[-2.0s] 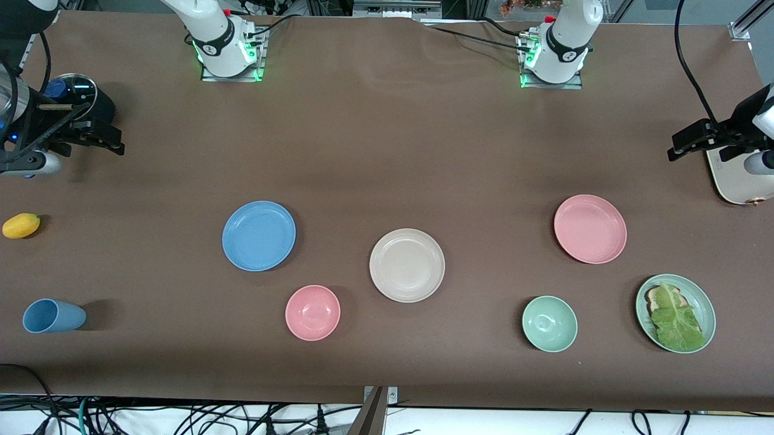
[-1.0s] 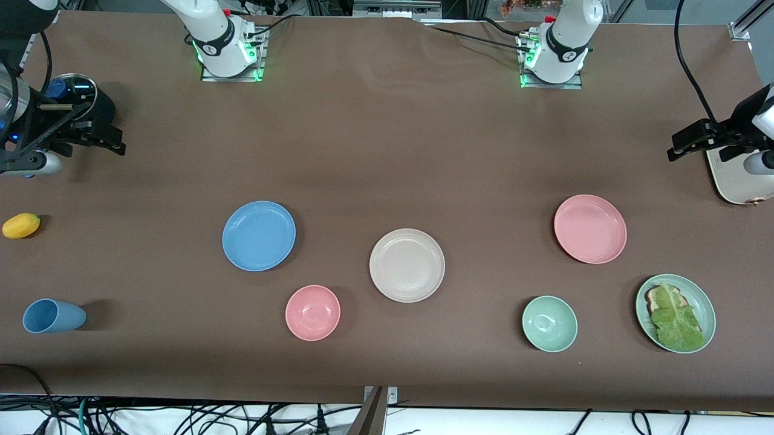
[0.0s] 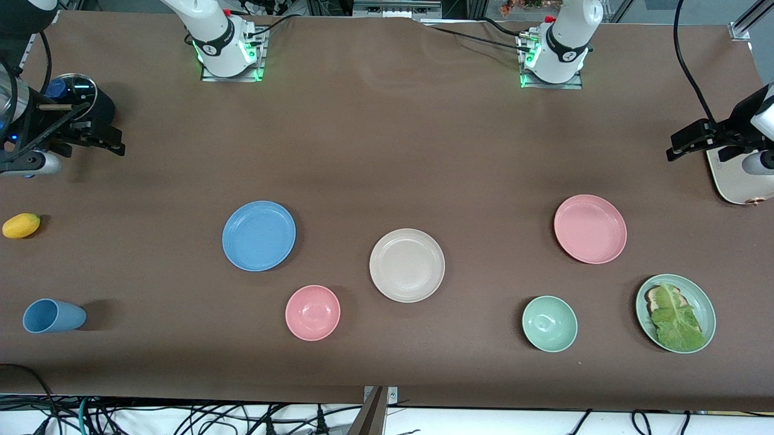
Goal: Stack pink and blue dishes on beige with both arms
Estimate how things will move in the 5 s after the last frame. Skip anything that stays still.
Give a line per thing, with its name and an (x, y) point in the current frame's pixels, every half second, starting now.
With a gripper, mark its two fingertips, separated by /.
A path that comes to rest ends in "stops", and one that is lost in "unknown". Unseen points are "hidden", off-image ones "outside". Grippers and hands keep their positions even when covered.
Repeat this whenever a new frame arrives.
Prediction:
robot's left gripper: (670, 156)/(718, 156) (670, 156)/(718, 156) (670, 156)/(718, 156) (670, 156)/(718, 156) (666, 159)/(714, 159) (657, 189)/(703, 189) (637, 209)/(677, 208) (631, 223)/(667, 222) (618, 225)/(651, 223) (619, 220)/(650, 217) (611, 221)/(633, 220)

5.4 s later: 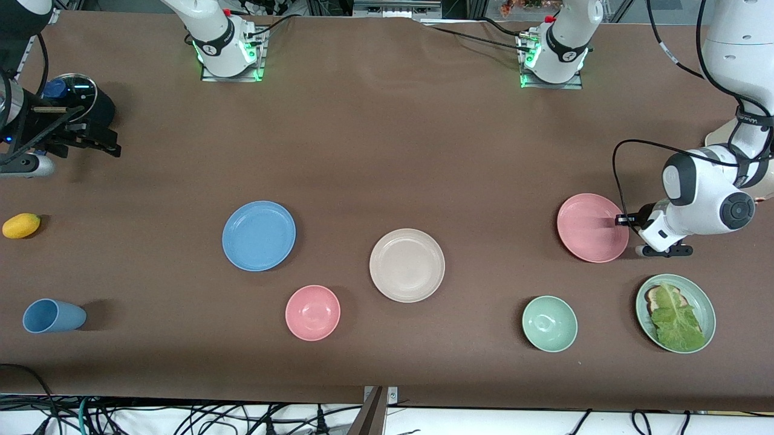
pink plate: (594, 227) (588, 228) (546, 234) (476, 237) (429, 246) (412, 261) (406, 265) stops
robot's left gripper: (618, 222)/(624, 222) (621, 224)/(624, 224) (580, 225)/(582, 224) (508, 221)/(510, 220) (454, 233)/(456, 232) (445, 244)/(454, 242) (461, 257)/(491, 245) (531, 254)/(562, 244) (595, 244)/(630, 240) (646, 222)/(688, 222) (651, 194)/(697, 194)
robot's right gripper: (69, 154)/(117, 153) (69, 156)/(115, 156) (92, 178)/(136, 178) (85, 179)/(130, 179) (73, 176)/(119, 176) (80, 165)/(125, 165) (82, 166)/(127, 166) (106, 184)/(148, 184) (127, 190)/(167, 188) (183, 224)/(220, 220) (200, 240)/(235, 237)

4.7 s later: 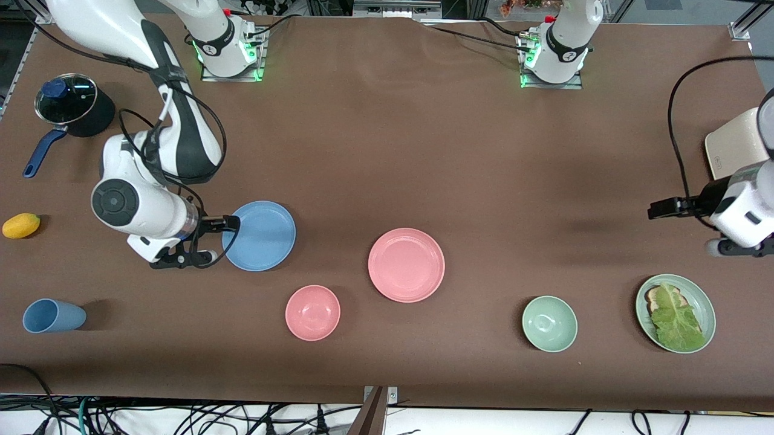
blue plate: (259, 236) (259, 236) (259, 236) (259, 236) (260, 236) (261, 235) (276, 233) (342, 236) (370, 250) (398, 264) (404, 265)
robot's left gripper: (651, 214)/(693, 213) (648, 184)/(696, 186) (653, 170)/(702, 172) (656, 170)/(705, 171) (658, 171)/(707, 172) stops
robot's right gripper: (195, 231)/(231, 228) (203, 240)/(237, 238) (211, 238)/(238, 236) (212, 236)/(234, 235) (222, 234)/(229, 234) (221, 235)/(222, 235) (228, 233)/(229, 232) (314, 227)/(315, 227) (356, 241)/(358, 241) (367, 249)/(368, 249) (371, 250)/(373, 250)

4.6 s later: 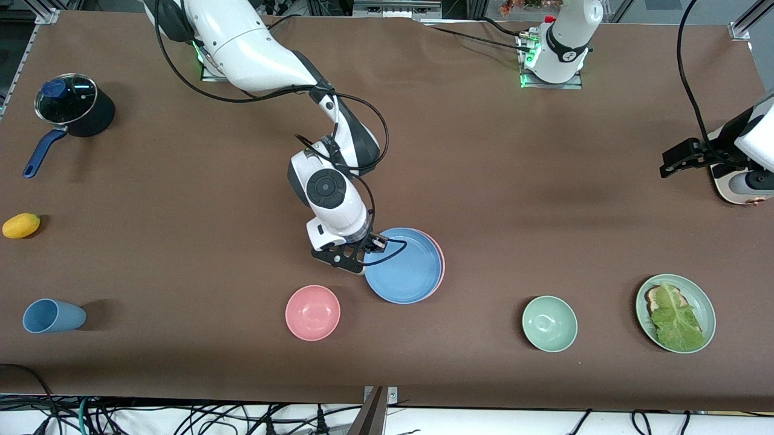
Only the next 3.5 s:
robot's right gripper: (368, 249)/(369, 250) (372, 250)/(373, 250) (359, 248)/(376, 255) (286, 249)/(322, 258) (165, 215)/(206, 220) (108, 158)/(153, 163) (104, 151)/(151, 152) (99, 151)/(147, 151)

